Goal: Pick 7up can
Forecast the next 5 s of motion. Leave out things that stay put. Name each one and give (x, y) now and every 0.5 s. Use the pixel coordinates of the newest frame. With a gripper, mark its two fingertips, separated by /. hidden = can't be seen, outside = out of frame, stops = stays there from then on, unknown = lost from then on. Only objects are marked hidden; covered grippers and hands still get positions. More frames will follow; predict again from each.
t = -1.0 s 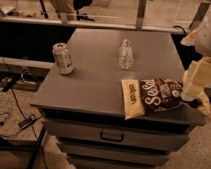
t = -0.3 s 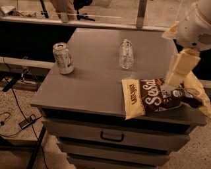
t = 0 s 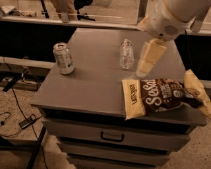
silver 7up can: (63, 58) (63, 58) (63, 58) (63, 58) (63, 58) (63, 58) (63, 58) (63, 58) (63, 58) (62, 59) (63, 53)
robot gripper: (139, 76)/(139, 65) (115, 64)/(114, 54) (112, 62)/(111, 52) (102, 59)/(102, 50) (92, 55)/(93, 47) (82, 57)/(83, 48) (68, 60)/(69, 48) (63, 66)/(64, 52) (58, 67)/(60, 53) (57, 65)/(59, 55) (58, 59)/(60, 50)

